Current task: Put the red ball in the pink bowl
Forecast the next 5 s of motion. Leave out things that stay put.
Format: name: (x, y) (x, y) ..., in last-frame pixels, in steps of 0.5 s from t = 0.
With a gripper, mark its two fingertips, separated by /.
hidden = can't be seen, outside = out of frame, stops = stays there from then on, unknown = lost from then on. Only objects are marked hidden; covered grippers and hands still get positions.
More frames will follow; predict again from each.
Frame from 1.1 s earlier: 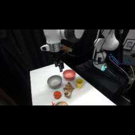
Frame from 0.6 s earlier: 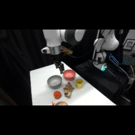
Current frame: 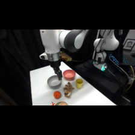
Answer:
red textured ball: (57, 95) (57, 95) (57, 95) (57, 95) (57, 95) (57, 95) (57, 95) (56, 94) (55, 92) (55, 87) (54, 81)
gripper: (56, 73)/(60, 79) (54, 77)/(57, 84) (54, 83)/(56, 90) (55, 86)/(57, 93) (56, 88)/(58, 96) (57, 90)/(59, 98) (57, 93)/(58, 97) (56, 94)/(57, 95) (56, 92)/(56, 93) (55, 87)/(56, 88) (55, 81)/(55, 82)

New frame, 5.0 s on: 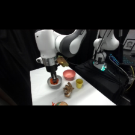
red textured ball: (54, 81) (57, 74) (61, 69) (64, 66) (66, 67) (68, 68) (69, 70) (69, 73) (69, 75) stops
gripper: (55, 81)/(55, 82) (58, 75)/(58, 75) (61, 70)/(61, 70) (64, 67)/(64, 67) (67, 67)/(67, 68) (68, 68)/(68, 69) (69, 70)/(69, 71) (69, 72)/(69, 72) (68, 70)/(70, 73) (68, 67)/(70, 71) (66, 63)/(69, 67)

